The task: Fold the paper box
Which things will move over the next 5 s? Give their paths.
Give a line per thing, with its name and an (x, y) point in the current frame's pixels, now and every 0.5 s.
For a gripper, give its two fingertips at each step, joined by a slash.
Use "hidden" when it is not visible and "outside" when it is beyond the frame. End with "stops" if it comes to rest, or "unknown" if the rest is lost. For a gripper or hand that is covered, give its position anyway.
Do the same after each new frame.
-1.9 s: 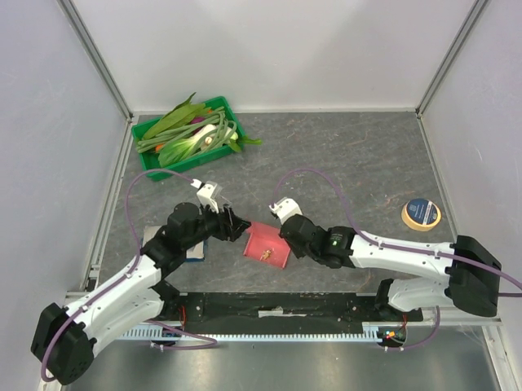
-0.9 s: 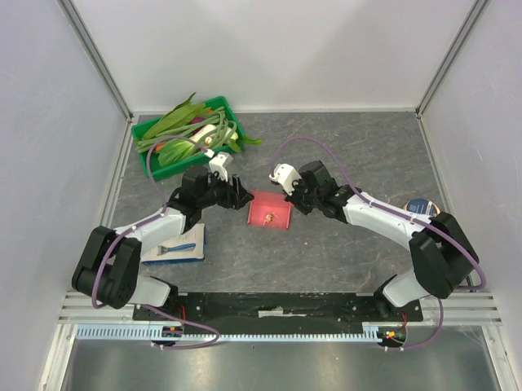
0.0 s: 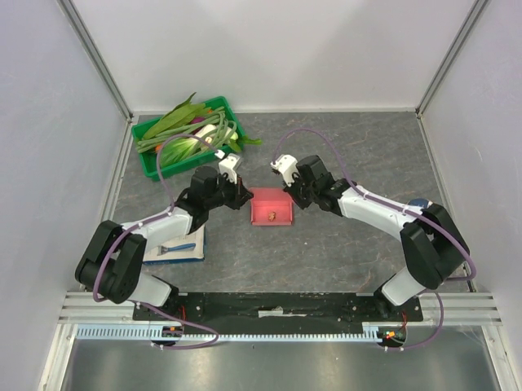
pink paper box: (272, 207) (272, 211) (276, 214) (277, 220) (281, 224) (284, 224) (286, 224) stops
small gold trinket: (272, 215) (272, 213) (278, 217) hidden (285, 226) hidden hidden hidden hidden hidden hidden
robot's left gripper: (253, 195)/(253, 195) (257, 195)/(257, 195) (262, 199)/(262, 199) (263, 207)/(263, 207) (266, 217)/(266, 217) (267, 224)/(267, 224) (266, 228)/(266, 228) (266, 228)/(266, 228) (267, 229)/(267, 229) (251, 241)/(264, 245) (265, 226)/(269, 227)
robot's right gripper: (293, 197)/(293, 197) (294, 205)/(294, 205) (299, 208)/(299, 208) (300, 213)/(300, 213) (305, 221)/(305, 221) (305, 226)/(305, 226) (299, 240)/(320, 240) (294, 210)/(321, 208) (286, 222)/(310, 218) (285, 224)/(308, 221) (285, 225)/(307, 222)

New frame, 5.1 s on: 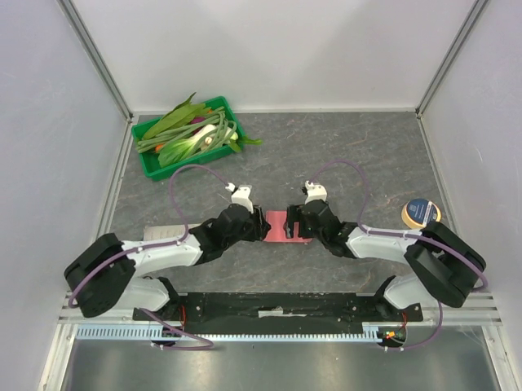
pink paper box: (288, 227) (288, 228) (287, 229) (288, 228) (288, 228) (291, 226) (292, 227) (288, 224) (282, 219) (272, 217) (267, 225)
robot's left gripper: (259, 224)/(269, 225) (262, 229)/(269, 229) (257, 230)/(267, 231) (245, 230)/(258, 231) (254, 236)/(265, 234) (264, 231)/(273, 227) (274, 230)/(278, 227) (272, 233)/(274, 230) (264, 225)/(265, 222) (249, 223)/(250, 219) (247, 233)/(248, 229)
robot's right gripper: (286, 225)/(307, 222) (294, 225)/(309, 223) (293, 226)/(306, 223) (297, 226)/(307, 224) (305, 222)/(308, 222) (310, 222)/(312, 222) (310, 222)/(312, 223) (302, 224)/(319, 221) (267, 262)/(283, 235) (268, 246)/(271, 227) (265, 234)/(267, 226)

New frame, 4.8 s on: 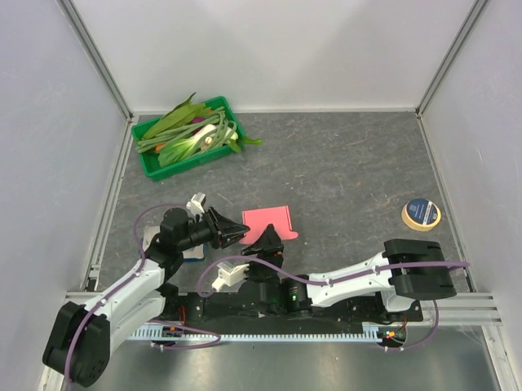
pink paper box: (268, 224) (264, 226) (258, 237) (256, 239) (255, 239) (256, 240) (261, 238) stops
robot's left gripper: (247, 232)/(248, 228) (243, 238)/(246, 231) (228, 231)/(237, 226) (223, 239)/(234, 231) (228, 245)/(238, 238) (232, 248)/(240, 244) (230, 248)/(242, 242) (234, 240)/(244, 235) (232, 246)/(243, 238) (239, 247)/(249, 240) (247, 243)/(251, 240)
robot's right gripper: (266, 239)/(268, 224) (268, 228)/(269, 224) (274, 228)/(276, 224) (275, 211)/(292, 201) (273, 232)/(285, 226) (275, 236)/(286, 230) (280, 235)/(286, 233) stops

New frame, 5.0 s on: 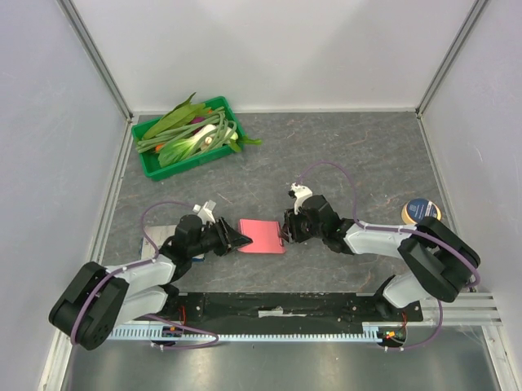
robot's left gripper: (247, 242)/(251, 240) (248, 237)/(251, 234) (248, 238)/(250, 234) (247, 245)/(247, 240) (245, 242)/(245, 236) (238, 240)/(242, 230) (227, 241)/(236, 231) (229, 246)/(240, 233) (224, 238)/(231, 223) (237, 239)/(245, 223) (233, 235)/(238, 219)
robot's right gripper: (280, 234)/(287, 231) (260, 249)/(277, 227) (257, 258)/(269, 236) (263, 246)/(269, 232) (263, 234)/(264, 232) (274, 231)/(274, 231) (268, 235)/(268, 235) stops

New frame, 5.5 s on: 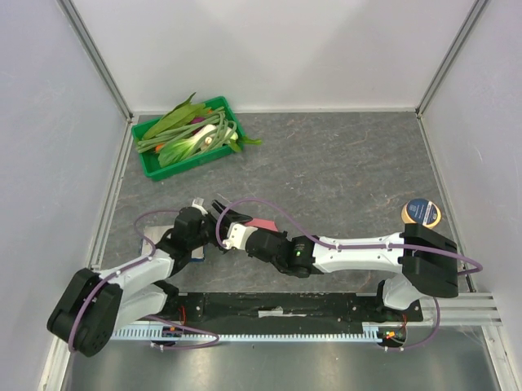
pink paper box: (257, 229) (259, 225) (261, 230) (262, 234) (270, 234) (277, 233) stops
robot's left gripper: (243, 237)/(250, 219) (248, 227)/(249, 222) (247, 230)/(248, 225) (243, 237)/(245, 222) (225, 228)/(232, 223) (244, 237)/(254, 240) (243, 210)/(256, 215) (249, 215)/(257, 222) (250, 214)/(257, 220) stops
robot's right gripper: (267, 234)/(267, 234) (260, 252)/(266, 233) (262, 246)/(268, 231) (265, 238)/(267, 232) (277, 246)/(279, 240) (279, 237)/(282, 232) stops

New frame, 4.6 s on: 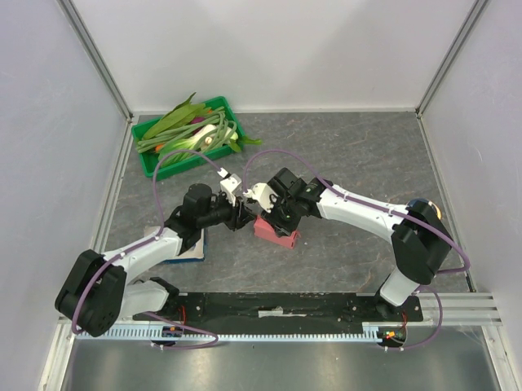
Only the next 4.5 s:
robot's left gripper: (252, 212)/(256, 215) (252, 211)/(258, 218) (256, 215)/(256, 215) (255, 215)/(255, 215) (256, 216)/(256, 216) (257, 215)/(257, 215) (258, 221)/(258, 221) (256, 222)/(256, 222) (256, 228)/(256, 228) (246, 216)/(247, 216)

